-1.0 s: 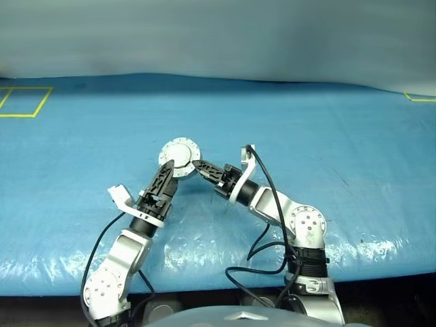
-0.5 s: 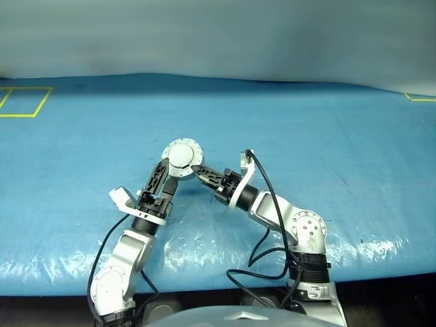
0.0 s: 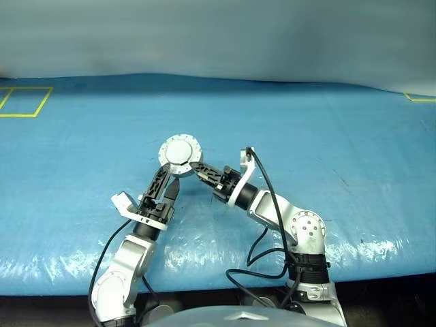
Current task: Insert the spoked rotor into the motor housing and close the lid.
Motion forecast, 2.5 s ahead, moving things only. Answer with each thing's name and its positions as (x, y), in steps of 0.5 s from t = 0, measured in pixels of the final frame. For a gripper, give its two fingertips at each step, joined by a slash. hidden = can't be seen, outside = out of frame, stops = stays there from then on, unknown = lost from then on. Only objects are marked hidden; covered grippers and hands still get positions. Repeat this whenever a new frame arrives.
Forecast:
round gray motor housing: (181, 155) (173, 164) (177, 168) (163, 136) (180, 133) (167, 144)
left gripper: (169, 163)/(178, 178) (172, 156)/(176, 171) (179, 157)/(181, 172) (166, 125)/(166, 135) (185, 123)/(183, 133) (165, 154)/(164, 162)
right gripper: (189, 163)/(193, 170) (184, 173)/(188, 179) (186, 181)/(191, 189) (206, 192)/(230, 176) (209, 192)/(234, 176) (206, 197)/(231, 182)

